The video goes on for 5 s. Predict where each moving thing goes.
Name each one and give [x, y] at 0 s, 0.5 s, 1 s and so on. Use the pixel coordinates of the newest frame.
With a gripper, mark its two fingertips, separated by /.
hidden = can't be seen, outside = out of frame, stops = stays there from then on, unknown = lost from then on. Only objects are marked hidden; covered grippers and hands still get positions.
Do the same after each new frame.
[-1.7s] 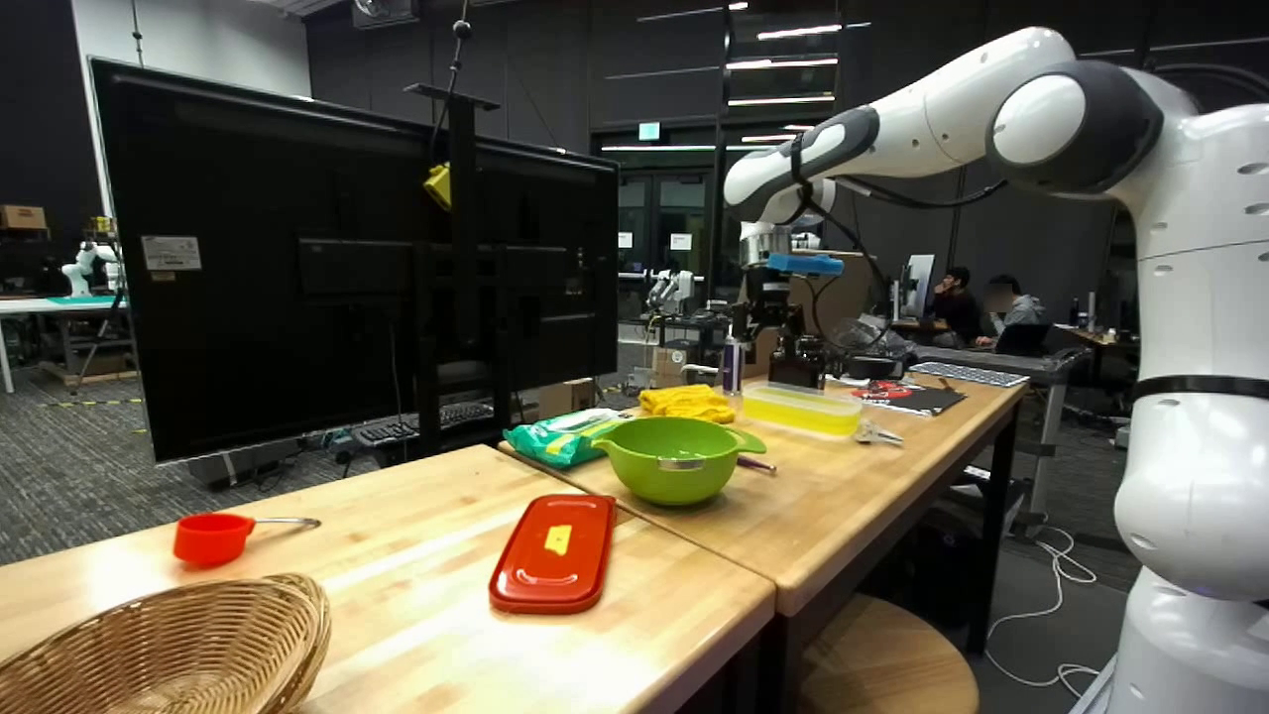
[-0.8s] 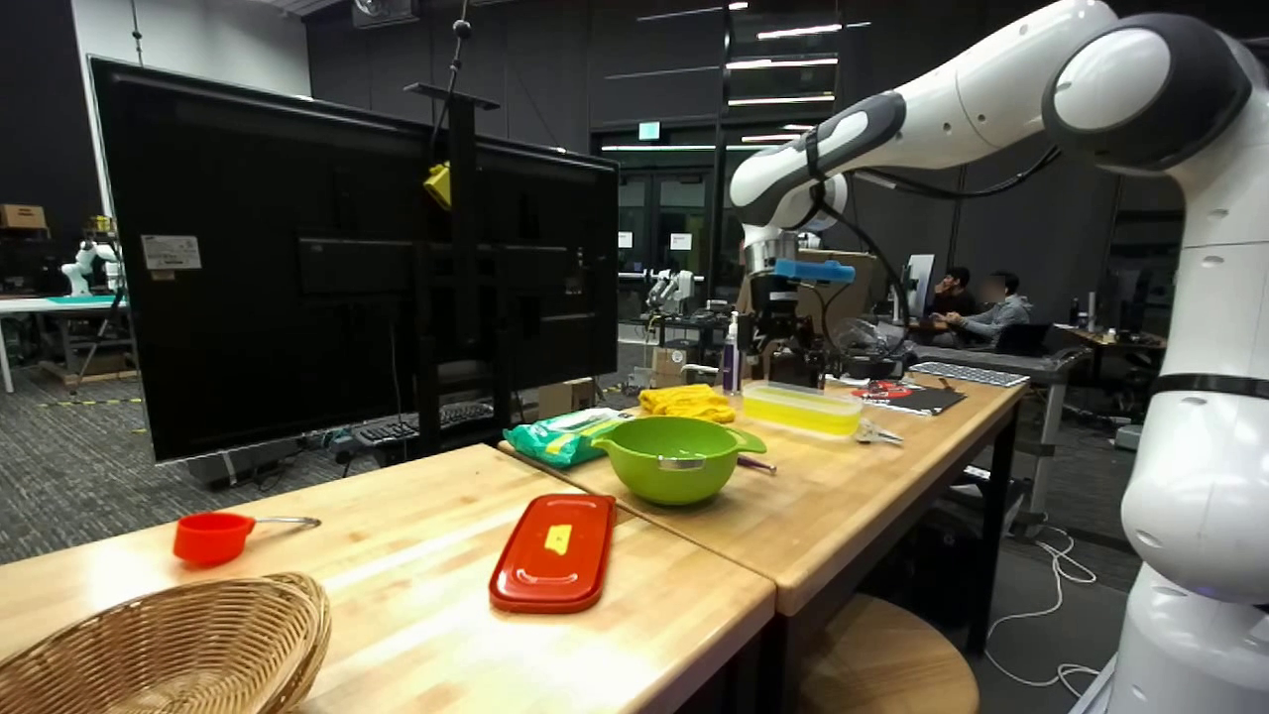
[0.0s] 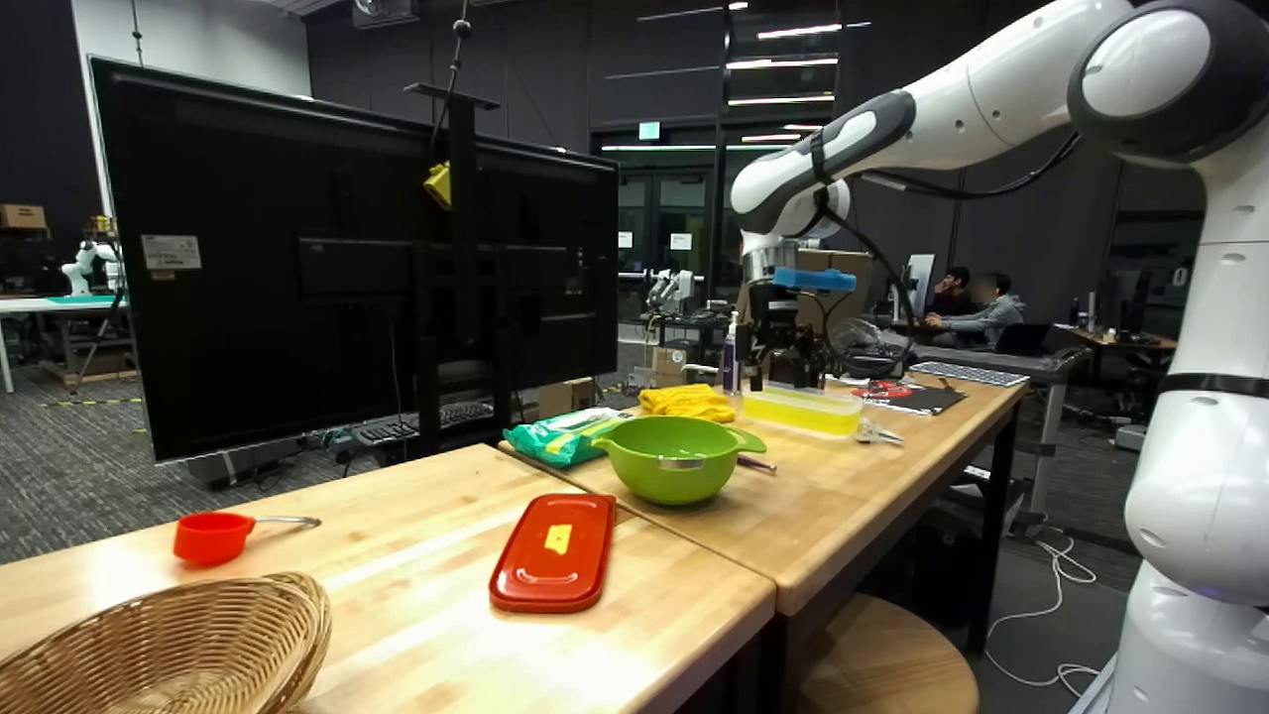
gripper: [798, 388]/[759, 391] [795, 394]/[755, 396] [792, 400]/[752, 402] [781, 408]/[744, 410] [777, 420]/[742, 421] [769, 428]/[734, 429] [767, 442]/[731, 444] [762, 451]/[722, 452] [764, 456]/[721, 459] stops

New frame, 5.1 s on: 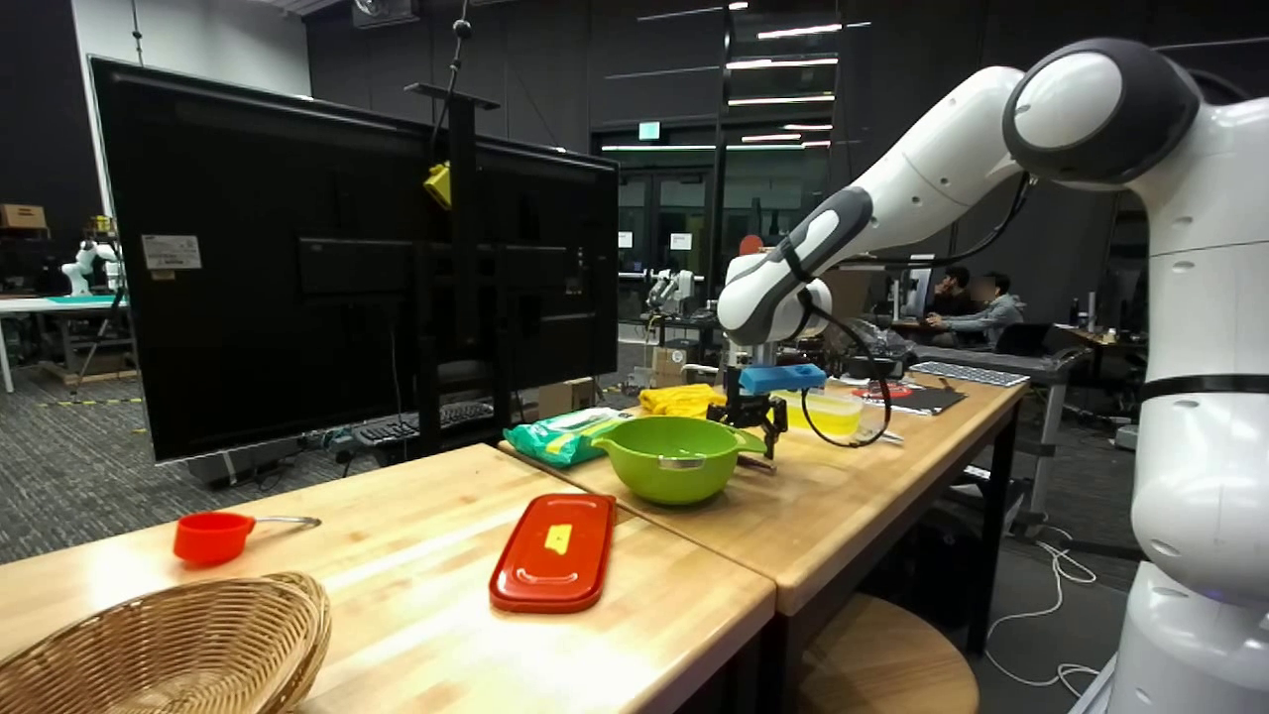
spoon with purple handle: [736, 460] [736, 460] [736, 458] [740, 447] [755, 407] [784, 362] [810, 326] [812, 318] [790, 333] [764, 353] [744, 367]
gripper: [766, 457]/[724, 464] [749, 459]/[724, 463] [738, 460]/[732, 461] [746, 453]/[740, 455] [756, 409]/[750, 411] [785, 364]/[780, 366] [822, 326]/[816, 327] [829, 306]/[824, 307] [798, 335]/[793, 335] [774, 355]/[768, 355] [754, 368]/[747, 368]

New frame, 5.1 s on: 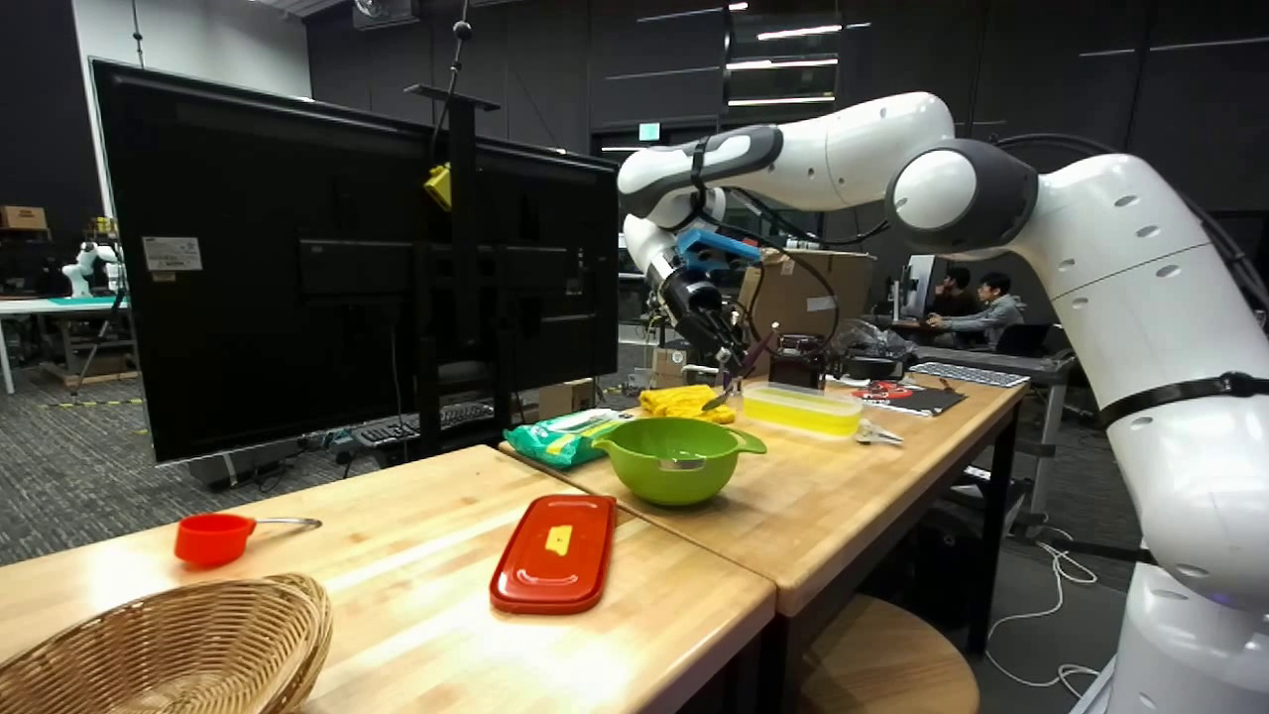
spoon with purple handle: [740, 371] [717, 401] [704, 420] [698, 437] [699, 444] [699, 446] [695, 444] [679, 444] [663, 444] [655, 444] [648, 444]
gripper: [748, 373]/[742, 372] [726, 398]/[719, 397] [710, 422]/[703, 421] [704, 439]/[696, 439] [708, 448]/[701, 447] [709, 449]/[701, 448] [704, 441]/[697, 440] [687, 445]/[679, 445] [672, 443]/[664, 443] [664, 440]/[655, 440] [654, 444]/[645, 444]

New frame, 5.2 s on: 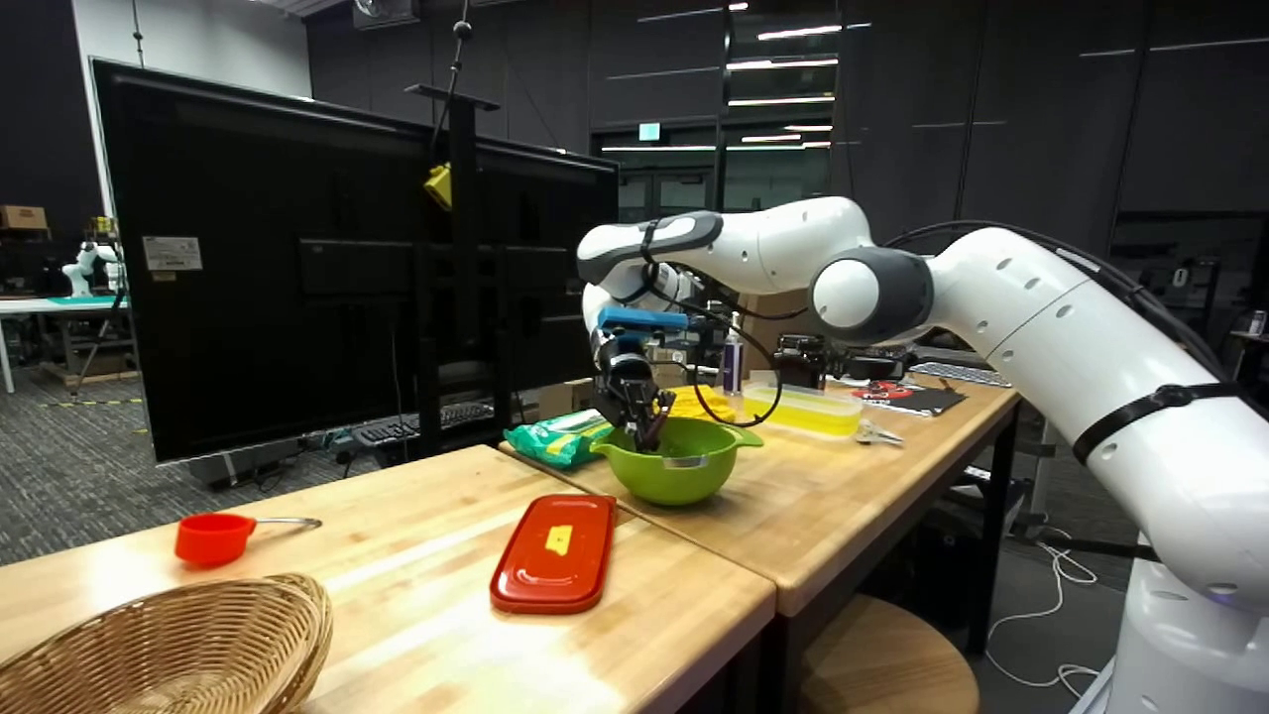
spoon with purple handle: [644, 444] [665, 442] [685, 440] [705, 439] [713, 447] [714, 450] [708, 458] [694, 470] stops
gripper: [654, 446]/[645, 446] [660, 447]/[651, 447] [687, 441]/[678, 441] [717, 441]/[708, 441] [726, 449]/[717, 448] [728, 449]/[718, 449] [740, 446]/[712, 446] [753, 435]/[699, 436] [750, 428]/[699, 432] [734, 415]/[689, 418] [738, 377]/[701, 383]

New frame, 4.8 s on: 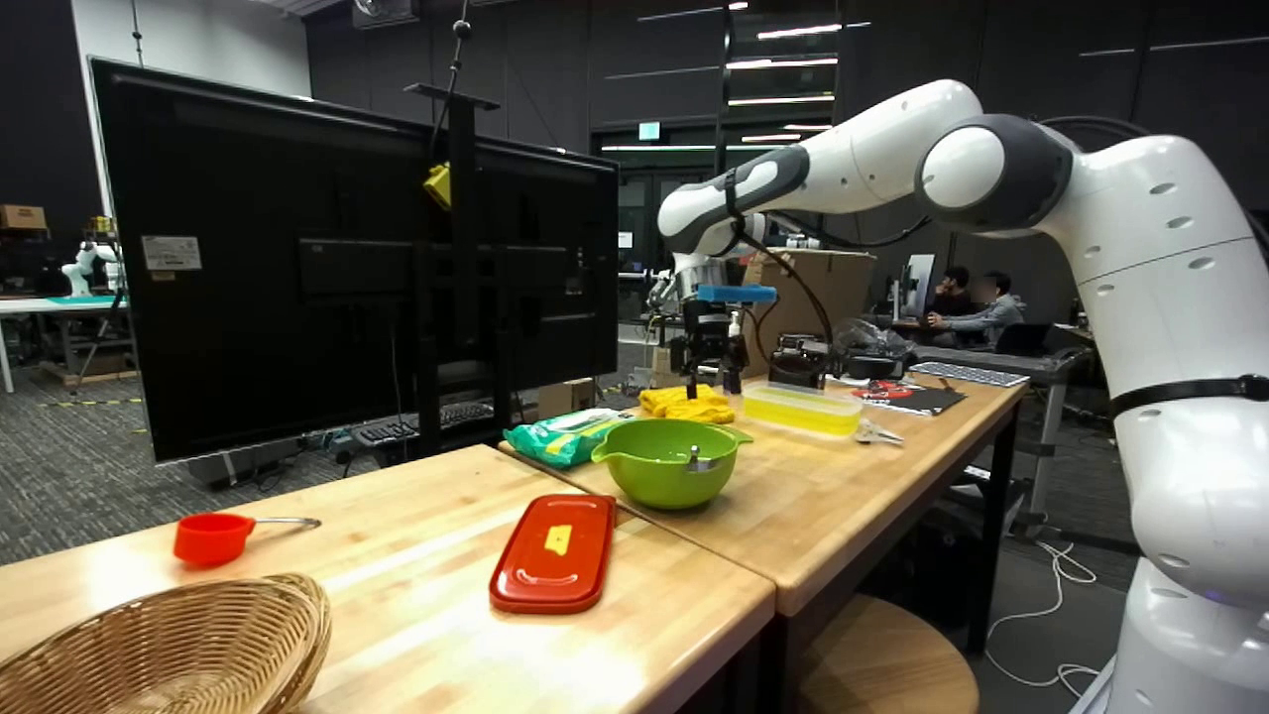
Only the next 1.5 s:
gripper: [735, 394]/[695, 398] [742, 357]/[708, 364] [754, 337]/[721, 343] [742, 322]/[707, 327]

